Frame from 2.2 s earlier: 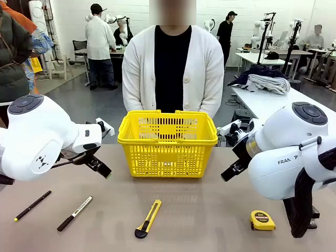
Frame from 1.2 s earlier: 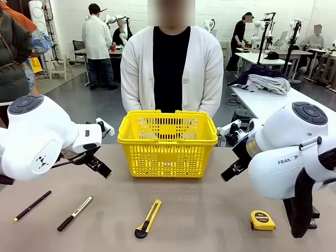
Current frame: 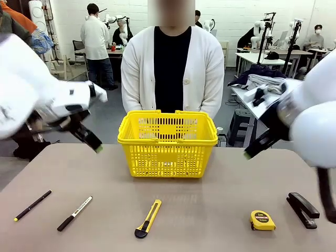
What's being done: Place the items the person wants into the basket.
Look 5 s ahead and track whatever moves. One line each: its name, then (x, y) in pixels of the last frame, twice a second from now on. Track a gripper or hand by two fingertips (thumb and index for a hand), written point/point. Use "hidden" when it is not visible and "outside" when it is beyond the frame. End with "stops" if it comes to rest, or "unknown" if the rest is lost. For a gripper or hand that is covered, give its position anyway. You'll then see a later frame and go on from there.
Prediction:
hand on the left: outside outside outside outside outside outside outside outside (110, 126)/(104, 137) (67, 167)/(42, 183) (72, 166)/(47, 181)
robot's left gripper: (100, 153)/(82, 139) (92, 125)/(73, 110) (92, 126)/(73, 111) (61, 106)/(51, 105) outside outside outside stops
robot's right gripper: (261, 144)/(241, 158) (302, 125)/(278, 142) (301, 128)/(278, 144) (311, 139)/(311, 139) outside outside outside stops

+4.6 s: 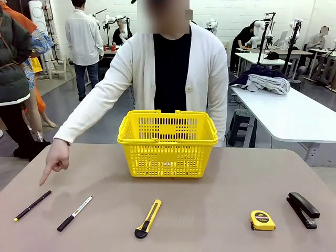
hand on the left: (66, 168)/(40, 185) (74, 166)/(49, 181) (75, 165)/(51, 180) (74, 167)/(49, 181) (74, 166)/(49, 180) (82, 157)/(65, 166) outside outside outside outside outside
robot's left gripper: outside outside outside (23, 181)/(10, 171) (28, 192)/(15, 183) (34, 200)/(23, 189) (41, 199)/(31, 187) (44, 202)/(34, 190) (44, 205)/(38, 198) (43, 202)/(40, 199) (41, 200)/(40, 198)

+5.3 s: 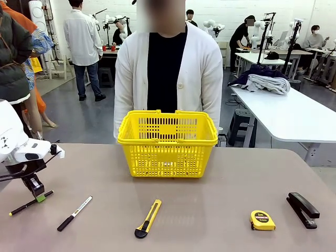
black pen with yellow ends: (32, 203) (16, 164) (1, 113) (1, 104) (2, 105) (41, 105) (90, 104) (133, 106) (149, 116) (153, 119) (153, 121)
robot's left gripper: (41, 199)/(39, 198) (27, 166)/(25, 165) (4, 102)/(3, 101) (9, 104)/(8, 103) (9, 104)/(9, 103) (29, 95)/(29, 94) (104, 92)/(104, 91) (144, 112)/(144, 111) (159, 119)/(159, 118) stops

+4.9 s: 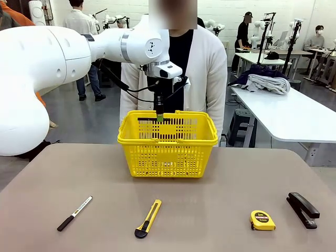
black pen with yellow ends: (153, 119) (154, 127) (158, 136) (160, 146) (160, 162) (160, 166) stops
robot's left gripper: (160, 121)/(160, 120) (160, 127)/(160, 126) (166, 139)/(165, 138) (167, 150)/(166, 144) (167, 148)/(166, 139) (167, 148)/(166, 138) (166, 138)/(165, 129) (141, 101)/(138, 89) (96, 122)/(91, 107) (85, 134)/(80, 121) (86, 134)/(80, 121)

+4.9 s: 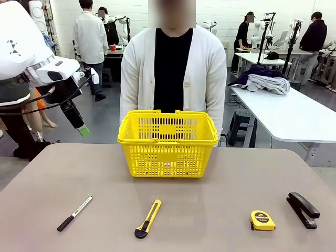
robot's left gripper: (86, 134)/(80, 122) (86, 133)/(80, 121) (38, 95)/(45, 87) outside outside outside stops

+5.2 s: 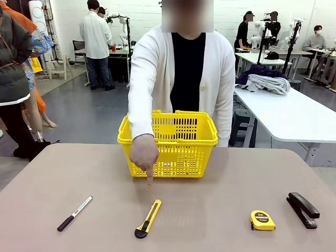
hand on the left: (156, 161)/(149, 187) (156, 161)/(149, 188) (156, 161)/(149, 187) (156, 160)/(150, 186) (153, 143)/(148, 161) (150, 125)/(146, 137) outside outside outside outside outside
robot's left gripper: outside (17, 105)/(20, 94) (86, 153)/(81, 138) (105, 182)/(95, 163) (110, 190)/(99, 171) (111, 191)/(100, 172) (124, 200)/(109, 181) (144, 217)/(124, 200) (156, 218)/(134, 203) (159, 219)/(138, 205) (161, 220)/(139, 206)

